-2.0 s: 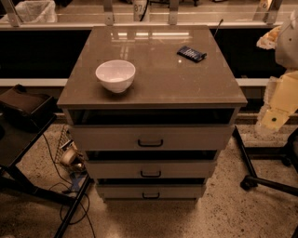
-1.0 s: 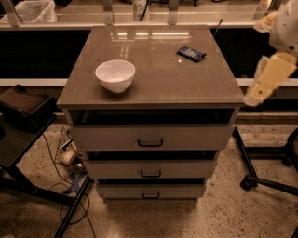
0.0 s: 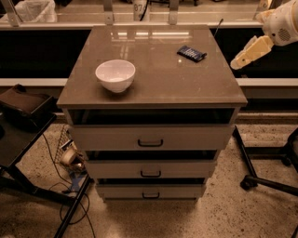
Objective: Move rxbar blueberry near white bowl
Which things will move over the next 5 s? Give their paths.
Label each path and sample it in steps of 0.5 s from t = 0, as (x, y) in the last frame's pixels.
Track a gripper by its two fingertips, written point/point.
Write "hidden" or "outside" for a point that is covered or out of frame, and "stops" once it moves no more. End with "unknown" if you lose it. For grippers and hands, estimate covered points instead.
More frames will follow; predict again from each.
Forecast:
robot gripper: (234, 66)/(258, 17) (227, 64)/(252, 19) (210, 62)/(236, 24) (196, 66)/(221, 31) (189, 69)/(213, 40) (186, 71)/(211, 46) (186, 71)/(210, 46) (186, 71)/(208, 47) (186, 71)/(207, 47) (184, 70)/(208, 45) (180, 67)/(205, 45)

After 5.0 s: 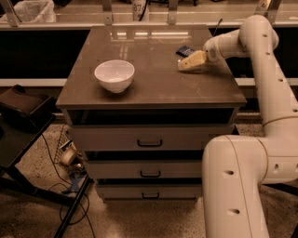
dark blue rxbar blueberry: (191, 54) (191, 54) (191, 54) (191, 54) (191, 54) (193, 53) (193, 53) (193, 53) (193, 53) (189, 49) (192, 32)
robot gripper: (180, 67)/(205, 45) (173, 55)/(199, 38) (178, 59)/(204, 41) (185, 63)/(209, 46) (189, 62)/(209, 49) (196, 58)/(203, 53) (198, 57)/(200, 54) (198, 57)/(200, 54) (198, 57)/(200, 54) (196, 47)/(197, 44) (196, 24)/(197, 20)

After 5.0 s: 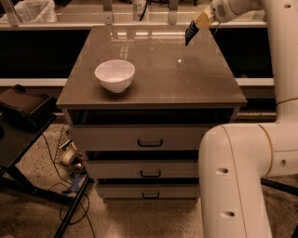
dark blue rxbar blueberry: (192, 32) (193, 33) (193, 47) (192, 66) (192, 73) (192, 73) (192, 73) (190, 60) (181, 40) (171, 39) (167, 47)
robot gripper: (196, 24)/(197, 20) (197, 25)/(197, 21) (199, 42)/(199, 39) (202, 68)/(202, 64) (203, 76)/(203, 73) (203, 76)/(203, 72) (203, 76)/(203, 72) (198, 54)/(198, 51) (188, 31)/(188, 27) (179, 29)/(178, 25) (174, 37)/(173, 33)

